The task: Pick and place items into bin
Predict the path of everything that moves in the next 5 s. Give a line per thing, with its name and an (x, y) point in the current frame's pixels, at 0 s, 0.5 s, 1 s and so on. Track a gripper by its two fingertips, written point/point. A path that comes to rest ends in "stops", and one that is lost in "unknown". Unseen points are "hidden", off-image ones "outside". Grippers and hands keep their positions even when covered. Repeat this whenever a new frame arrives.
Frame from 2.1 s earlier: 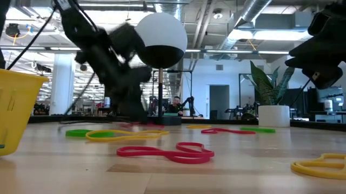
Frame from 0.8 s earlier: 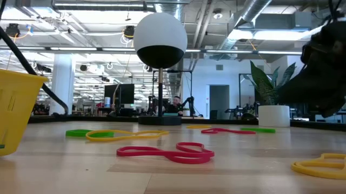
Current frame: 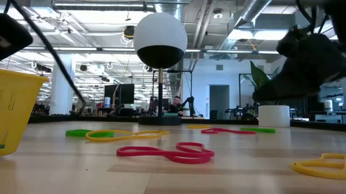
red rubber band: (228, 131) (228, 131) (223, 130) (218, 130) (183, 113) (53, 56) hidden hidden hidden hidden hidden
robot's left gripper: outside outside (74, 29)/(72, 28) (70, 54)/(69, 53) (75, 64)/(75, 63) (79, 62)/(79, 61) (78, 63)/(78, 62) (74, 65)/(74, 63) (74, 65)/(74, 63) (73, 66)/(72, 64) (69, 78)/(68, 77)
robot's right gripper: (251, 96)/(251, 99) (232, 105)/(233, 106) (217, 129)/(217, 127) (209, 138)/(210, 137) (170, 95)/(170, 95) outside outside outside outside outside (206, 29)/(205, 32)

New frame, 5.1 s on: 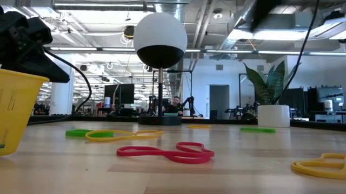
robot's left gripper: (68, 79)/(68, 78) (74, 75)/(74, 73) (75, 74)/(75, 73) (75, 75)/(75, 74) (77, 72)/(77, 70) (76, 72)/(76, 71) (76, 74)/(76, 72) (74, 76)/(74, 75) (79, 63)/(79, 62) (83, 54)/(83, 53) (87, 59)/(87, 58)
robot's right gripper: (258, 30)/(255, 31) outside outside outside outside outside outside outside (116, 29)/(118, 33) (220, 44)/(219, 44) (195, 73)/(193, 75)

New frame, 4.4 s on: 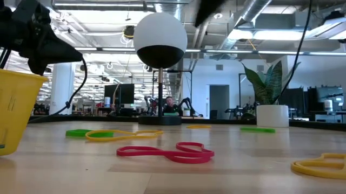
red rubber band: (167, 153) (167, 153) (167, 153) (167, 153) (169, 154) (165, 154) (132, 96) (41, 47) hidden hidden hidden
robot's left gripper: (82, 57)/(82, 56) (86, 58)/(86, 57) (88, 62)/(88, 61) (86, 64)/(86, 63) (85, 66)/(85, 64) (85, 66)/(85, 65) (85, 67)/(85, 66) (85, 67)/(85, 66) (85, 68)/(85, 67) stops
robot's right gripper: (199, 26)/(199, 26) (197, 40)/(196, 44) (190, 107)/(184, 109) (196, 128)/(183, 129) (192, 157)/(179, 151) (201, 181)/(188, 171) (128, 36)/(128, 37) outside outside outside (149, 10)/(146, 16)

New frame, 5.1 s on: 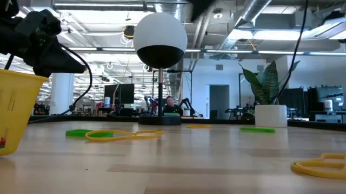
yellow rubber band: hidden hidden hidden hidden hidden hidden hidden hidden (214, 15) (22, 9) hidden
robot's left gripper: (84, 70)/(84, 69) (86, 66)/(86, 65) (91, 69)/(91, 68) (93, 71)/(94, 70) stops
robot's right gripper: (197, 17)/(193, 21) (267, 47)/(264, 50) outside outside outside outside outside outside outside outside outside

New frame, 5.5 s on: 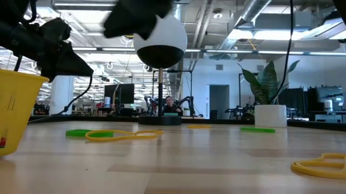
yellow rubber band: (199, 127) (199, 127) (199, 127) (199, 127) (188, 115) (118, 62) (12, 31) hidden hidden hidden hidden
robot's left gripper: (93, 73)/(94, 72) (89, 79)/(90, 78) (89, 80)/(90, 79) (89, 80)/(90, 79) (89, 80)/(90, 79) (89, 80)/(90, 79) (89, 80)/(90, 79) (89, 80)/(90, 80) (89, 80)/(89, 80) (89, 80)/(90, 79) (87, 83)/(88, 82)
robot's right gripper: (106, 28)/(105, 35) (199, 78)/(199, 78) (209, 113)/(211, 112) (204, 124)/(206, 123) (198, 124)/(198, 124) (131, 8)/(131, 8) outside outside outside (86, 47)/(91, 52) (132, 100)/(135, 101)

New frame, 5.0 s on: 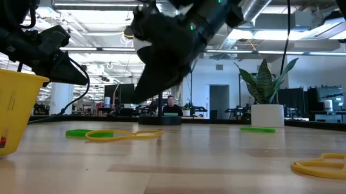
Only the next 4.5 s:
green rubber band: (90, 133) (90, 133) (92, 133) (95, 132) (97, 132) (96, 132) (96, 132) (96, 132) (96, 132) (100, 131)
robot's right gripper: (132, 100)/(135, 101) (121, 115)/(124, 115) (113, 109)/(117, 110) (111, 114)/(115, 114) (111, 131)/(115, 130) (113, 134)/(116, 133) (106, 126)/(110, 125) (117, 129)/(120, 127) (111, 125)/(115, 124) (110, 129)/(111, 129)

